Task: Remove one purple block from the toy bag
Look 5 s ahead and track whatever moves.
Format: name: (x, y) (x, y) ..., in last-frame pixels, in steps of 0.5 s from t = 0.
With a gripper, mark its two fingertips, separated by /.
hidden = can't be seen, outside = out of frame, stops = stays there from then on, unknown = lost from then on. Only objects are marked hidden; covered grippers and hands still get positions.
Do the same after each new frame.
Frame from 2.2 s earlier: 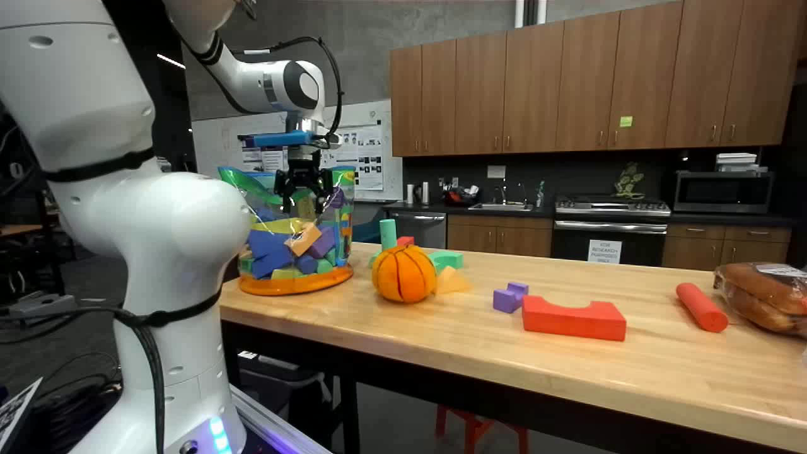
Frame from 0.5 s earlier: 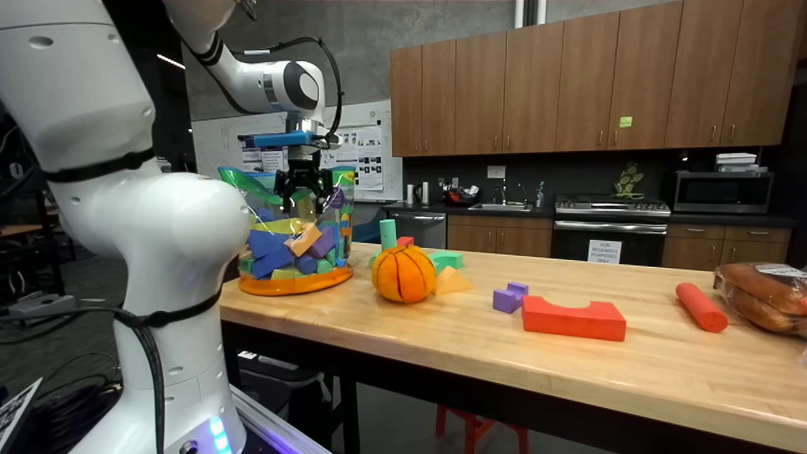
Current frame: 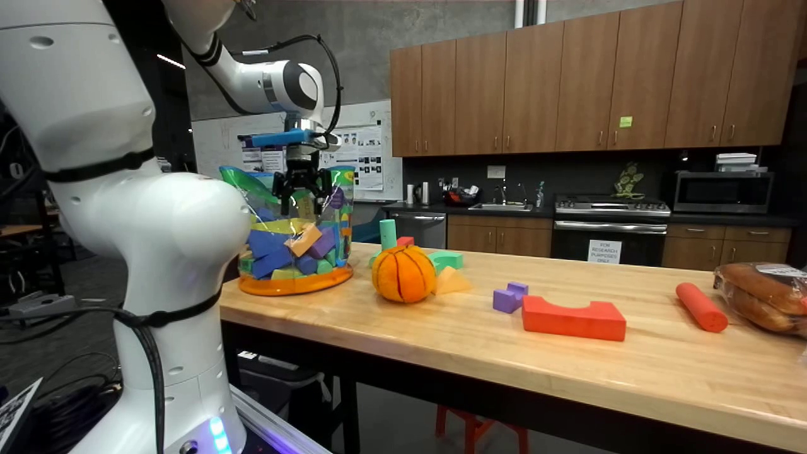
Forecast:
gripper: (316, 216)/(286, 217) (307, 192)/(276, 200) (305, 150)/(279, 164) (305, 120)/(282, 141) (299, 98)/(280, 123) (311, 142)/(293, 164) (321, 186)/(299, 203) (309, 207)/(286, 215) (316, 218)/(296, 222) (321, 214)/(303, 217) (320, 219)/(305, 223)

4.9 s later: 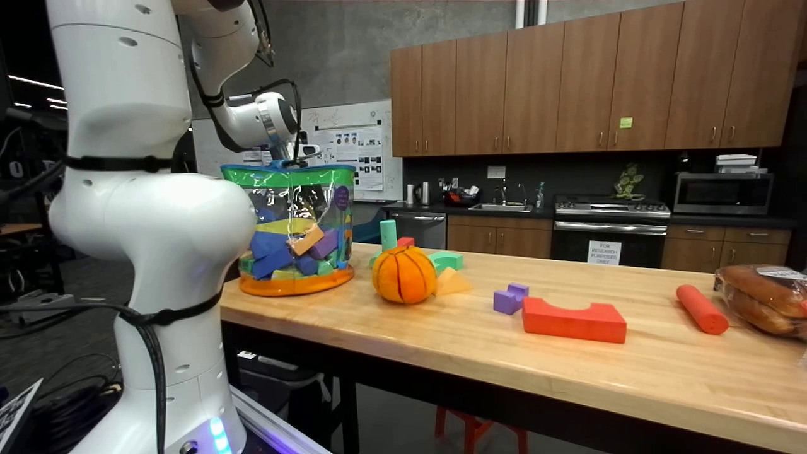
purple rectangular block: hidden hidden hidden hidden hidden hidden (306, 201) (313, 170) (320, 139) (337, 126) (369, 133)
gripper: (320, 219)/(305, 223) (321, 221)/(303, 225) (320, 220)/(301, 224) (321, 223)/(302, 228) (318, 224)/(306, 227) (317, 221)/(307, 224) (306, 200)/(297, 205) (305, 168)/(296, 175) (320, 129)/(313, 137) (339, 110)/(334, 118) (371, 126)/(367, 134)

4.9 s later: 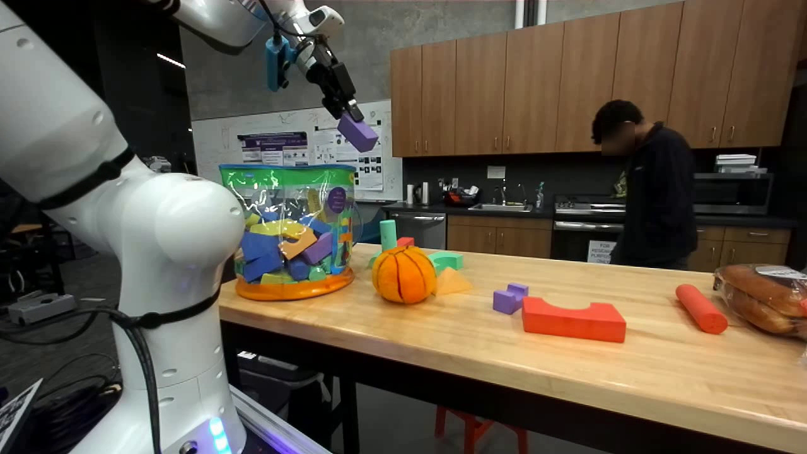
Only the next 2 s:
purple rectangular block: (358, 131) (400, 137) (420, 147) (434, 157) (446, 165)
gripper: (361, 122)/(356, 130) (404, 128)/(397, 135) (444, 135)/(434, 142) (456, 150)/(445, 156) (452, 158)/(440, 163)

